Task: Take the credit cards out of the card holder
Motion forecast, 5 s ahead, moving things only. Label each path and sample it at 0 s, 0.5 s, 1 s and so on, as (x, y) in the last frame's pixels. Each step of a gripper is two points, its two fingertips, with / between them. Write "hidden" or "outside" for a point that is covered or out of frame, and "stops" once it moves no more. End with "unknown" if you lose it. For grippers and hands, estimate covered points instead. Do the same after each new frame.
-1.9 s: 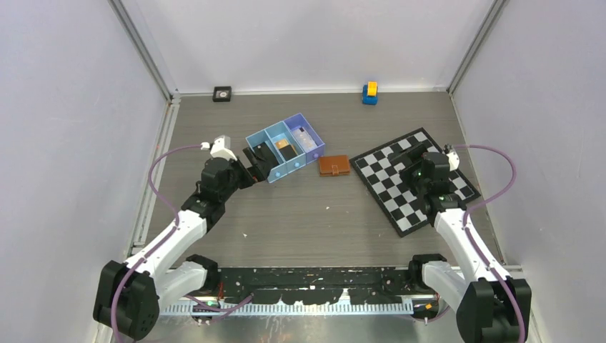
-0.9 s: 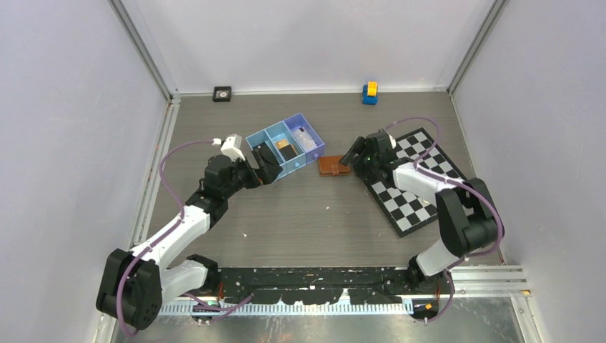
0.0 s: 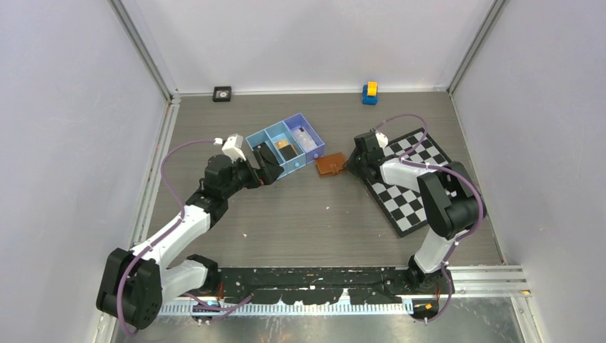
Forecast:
brown leather card holder: (331, 164) (329, 164) (327, 165) (325, 166) (323, 166) (318, 166) (311, 165) (302, 167) stops
robot's left gripper: (263, 171)/(282, 168) (264, 171)/(283, 168) (267, 173)/(286, 170) (267, 173)/(286, 170) (267, 173)/(286, 170) (270, 172)/(289, 170) (280, 170)/(297, 170) (291, 171)/(300, 171) (295, 169)/(295, 169) (292, 167)/(292, 167) (290, 164)/(290, 165)
robot's right gripper: (345, 166)/(349, 169) (344, 165)/(349, 167) (333, 161)/(351, 170) (333, 157)/(343, 163) (336, 156)/(337, 157) (332, 154)/(332, 154) (324, 148)/(324, 149) (311, 151)/(312, 151) (309, 153)/(313, 153) (309, 145)/(322, 148) (306, 153)/(318, 153)

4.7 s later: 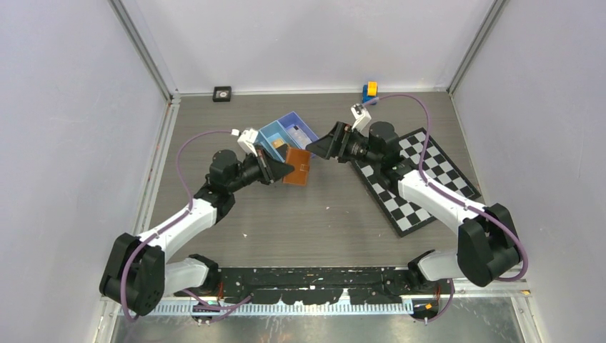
brown leather card holder: (297, 167) (298, 165) (300, 164) (307, 165) (313, 167) (313, 168) (313, 170) (308, 173) (302, 177) (302, 180) (306, 184)
robot's left gripper: (292, 167)/(292, 167) (291, 165)/(292, 165) (294, 163)/(295, 163) (274, 159)/(286, 160) (293, 169)/(314, 186) (306, 175)/(323, 196) (309, 177)/(316, 187) (310, 179)/(311, 179) (299, 179)/(299, 179) (297, 181)/(298, 182) (297, 183)/(297, 184)
robot's right gripper: (307, 147)/(320, 149) (303, 155)/(313, 154) (306, 152)/(308, 152) (319, 154)/(319, 154) (327, 160)/(328, 161) (324, 166)/(325, 167) (323, 167)/(324, 168) (321, 163)/(326, 169) (336, 143)/(351, 155) (311, 182)/(322, 170) (312, 194)/(321, 169)

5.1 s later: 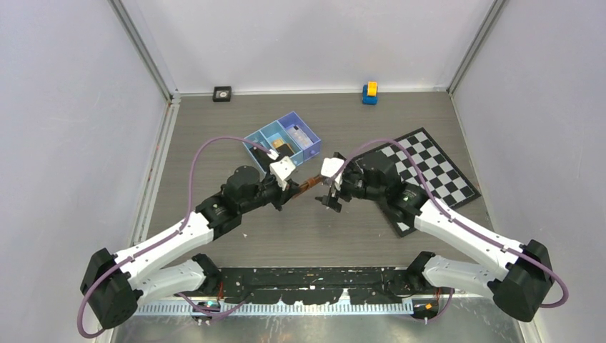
brown leather card holder: (308, 185) (311, 195) (313, 200) (312, 199) (312, 198) (312, 191) (313, 176) (307, 166) (299, 157) (295, 160) (290, 162)
robot's left gripper: (300, 187)/(300, 188) (306, 192)/(307, 193) (312, 196)/(312, 197) (308, 196)/(308, 196) (306, 193)/(307, 194) (304, 191)/(306, 194) (286, 168)/(299, 180) (291, 165)/(298, 175) (292, 164)/(298, 172) (295, 169)/(295, 170) (287, 169)/(288, 170)
robot's right gripper: (316, 197)/(323, 169) (321, 206)/(324, 177) (321, 203)/(320, 188) (320, 205)/(319, 193) (322, 205)/(321, 189) (322, 200)/(322, 196) (322, 182)/(323, 179) (305, 165)/(306, 164) (301, 164)/(300, 162) (298, 170)/(297, 168) (313, 165)/(326, 150)

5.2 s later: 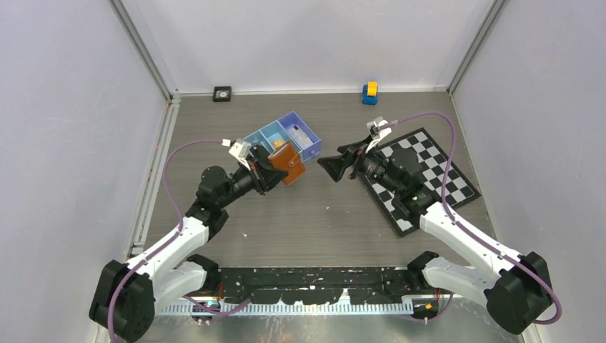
brown leather card holder: (287, 163) (290, 165) (292, 166) (295, 167) (296, 165) (298, 163) (300, 167) stops
robot's left gripper: (285, 171)/(286, 171) (286, 170)/(287, 170) (291, 173)/(291, 173) (295, 175)/(296, 175) (296, 174)/(297, 174) (297, 168)/(298, 169) (300, 175)/(300, 175) stops
robot's right gripper: (319, 159)/(337, 147) (332, 155)/(347, 155) (303, 171)/(324, 161) (302, 174)/(323, 164) (303, 169)/(321, 162) (308, 161)/(318, 159) (309, 161)/(328, 155) (300, 166)/(318, 158) (318, 157)/(333, 153) (299, 170)/(316, 162) (320, 159)/(324, 158)

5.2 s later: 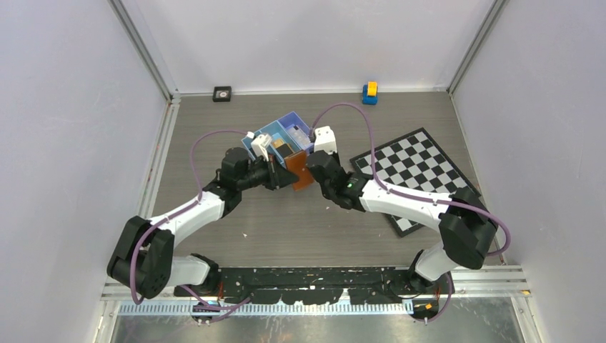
brown leather card holder: (299, 170) (299, 168) (303, 165) (304, 163) (308, 162) (307, 167) (306, 175) (311, 180) (318, 175) (322, 166) (322, 164)
robot's right gripper: (322, 159)/(329, 157) (317, 163)/(334, 159) (317, 160)/(331, 158) (319, 157)/(331, 156) (320, 152)/(330, 151) (324, 150)/(324, 150) (316, 162)/(316, 162) (317, 166)/(317, 166) (328, 156)/(328, 156) (332, 150)/(333, 150) (331, 147)/(332, 147)

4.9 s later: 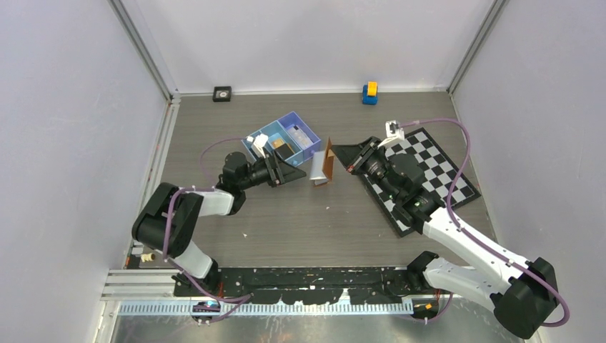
brown leather card holder: (323, 163) (318, 165) (317, 166) (313, 166) (300, 170) (296, 175) (298, 175) (302, 175) stops
robot's left gripper: (299, 175)/(305, 172) (308, 176)/(310, 172) (313, 174)/(314, 172) (305, 166)/(305, 166) (292, 169)/(292, 169) (289, 175)/(289, 175) (288, 175)/(288, 175) (287, 175)/(288, 175) (289, 173)/(289, 173) stops
robot's right gripper: (333, 147)/(334, 147) (327, 146)/(328, 146) (321, 149)/(321, 149) (320, 154)/(322, 154) (300, 163)/(317, 165) (289, 177)/(310, 172) (299, 176)/(316, 172) (308, 170)/(329, 167) (323, 162)/(337, 162) (312, 170)/(316, 170) (306, 171)/(307, 171)

